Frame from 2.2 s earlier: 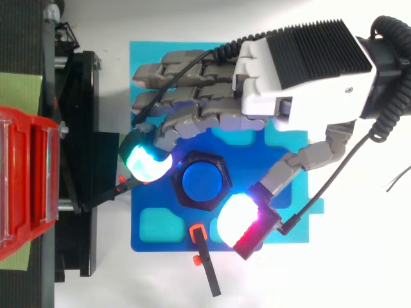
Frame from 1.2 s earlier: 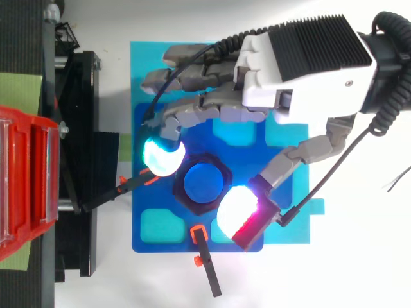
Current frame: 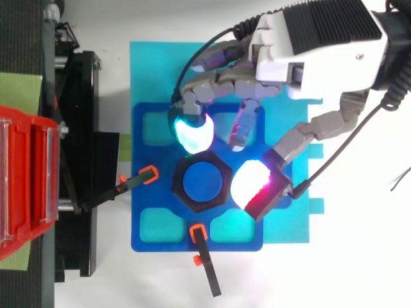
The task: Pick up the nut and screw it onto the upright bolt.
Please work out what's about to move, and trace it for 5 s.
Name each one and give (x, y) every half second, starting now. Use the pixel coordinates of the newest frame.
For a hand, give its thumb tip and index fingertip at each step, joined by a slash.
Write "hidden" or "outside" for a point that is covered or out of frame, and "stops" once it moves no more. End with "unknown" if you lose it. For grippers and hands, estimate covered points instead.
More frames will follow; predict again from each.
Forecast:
robot hand with glowing fingertips: (243, 200)/(195, 147) (266, 192)/(236, 144) (271, 177)/(204, 108) (236, 196)/(149, 120) (230, 223)/(136, 145) (236, 229)/(142, 164) (235, 225)/(142, 161) (236, 221)/(149, 159) (237, 218)/(154, 157) (240, 216)/(164, 156) (241, 213)/(173, 155)

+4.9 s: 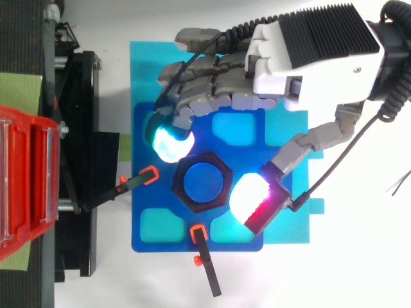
robot hand with glowing fingertips: (241, 214)/(171, 156) (240, 212)/(178, 152) (241, 210)/(184, 148) (240, 208)/(189, 148) (238, 205)/(191, 148) (240, 203)/(195, 147) (243, 197)/(183, 138) (242, 194)/(173, 131) (241, 209)/(172, 145) (246, 217)/(165, 146) (248, 220)/(165, 148)

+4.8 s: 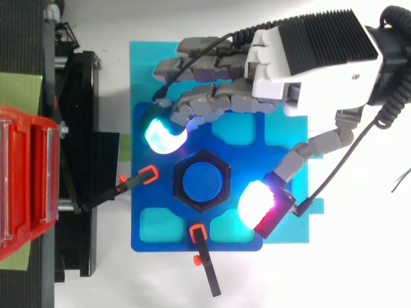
robot hand with glowing fingertips: (249, 221)/(162, 147) (246, 219)/(171, 149) (243, 216)/(179, 151) (241, 215)/(183, 151) (244, 213)/(183, 150) (266, 203)/(187, 134) (328, 171)/(229, 85) (388, 166)/(291, 71) (410, 198)/(353, 95) (410, 169)/(349, 65) (410, 167)/(347, 63)

